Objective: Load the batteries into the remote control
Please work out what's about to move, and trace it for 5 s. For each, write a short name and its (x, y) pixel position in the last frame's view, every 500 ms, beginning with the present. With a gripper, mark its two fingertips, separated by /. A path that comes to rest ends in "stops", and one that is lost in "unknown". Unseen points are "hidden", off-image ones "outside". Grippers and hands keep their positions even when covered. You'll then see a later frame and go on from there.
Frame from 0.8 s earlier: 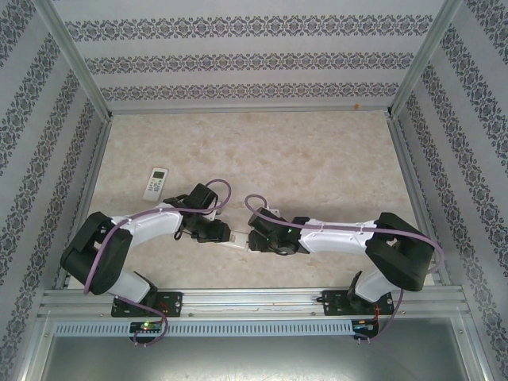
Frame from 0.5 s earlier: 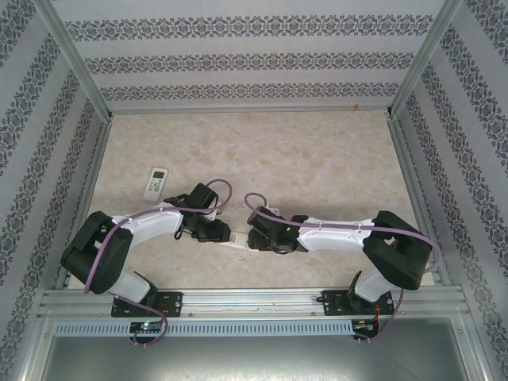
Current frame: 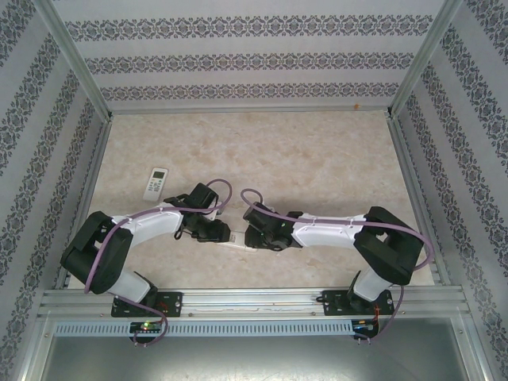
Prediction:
white remote control: (237, 240) (237, 240) (238, 240) (237, 241) (236, 241) (236, 241) (236, 240) (236, 241) (221, 235) (206, 228) (179, 205)
robot's left gripper: (217, 239)/(227, 239) (218, 239)/(227, 239) (217, 234)/(227, 234) (217, 234)/(227, 234) (217, 236)/(227, 235) (218, 229)/(231, 228) (190, 212)/(208, 206) (187, 223)/(204, 214) (200, 225)/(210, 216) (201, 225)/(205, 222) (177, 202)/(180, 201)
robot's right gripper: (250, 239)/(259, 240) (248, 239)/(258, 241) (254, 237)/(267, 242) (255, 240)/(261, 243) (253, 240)/(254, 240) (255, 242)/(266, 245) (231, 244)/(254, 228) (234, 247)/(244, 235) (217, 240)/(228, 233) (204, 235)/(215, 231) (220, 222)/(240, 217)

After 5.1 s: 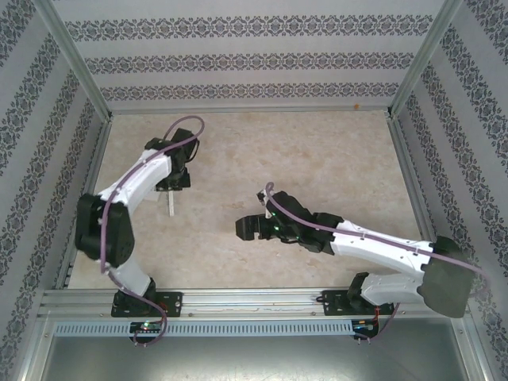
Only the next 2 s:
white remote control: (171, 198) (179, 182) (187, 181) stops
robot's left gripper: (168, 188)/(172, 188) (174, 173)/(177, 174) (188, 174)/(197, 176) (181, 165)/(208, 163) (140, 198)/(170, 197)
robot's right gripper: (238, 226)/(259, 223) (263, 218)/(285, 219) (291, 211)/(313, 216) (327, 193)/(354, 201) (330, 181)/(356, 183)

